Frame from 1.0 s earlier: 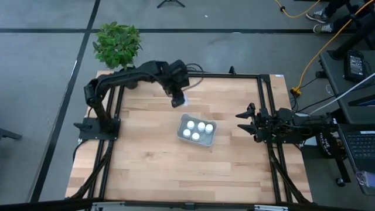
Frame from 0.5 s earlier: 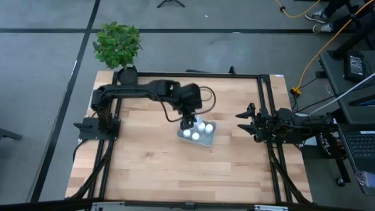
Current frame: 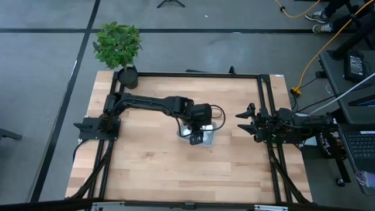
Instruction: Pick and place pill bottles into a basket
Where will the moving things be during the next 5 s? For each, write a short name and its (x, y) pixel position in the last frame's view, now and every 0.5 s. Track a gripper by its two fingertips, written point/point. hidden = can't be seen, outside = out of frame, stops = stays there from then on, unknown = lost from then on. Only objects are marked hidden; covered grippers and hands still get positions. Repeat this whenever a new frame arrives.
white pill bottle: (206, 128) hidden hidden hidden hidden (202, 137) stops
robot's left gripper: (202, 130)/(203, 135) (206, 130)/(207, 136) (203, 132)/(203, 137) (203, 131)/(204, 139) (207, 128)/(208, 137) (217, 105)/(217, 115) (188, 67)/(189, 79) (124, 37)/(133, 44) (78, 30)/(85, 37) (65, 51)/(71, 58) (85, 79)/(90, 86)

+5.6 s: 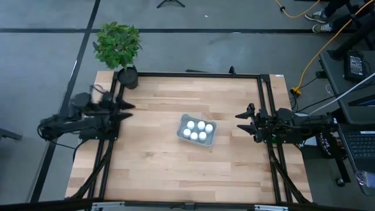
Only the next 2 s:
robot's left gripper: (135, 106)/(132, 113) (148, 104)/(148, 111) (150, 111)/(150, 119) (151, 114)/(150, 122) (151, 114)/(151, 123)

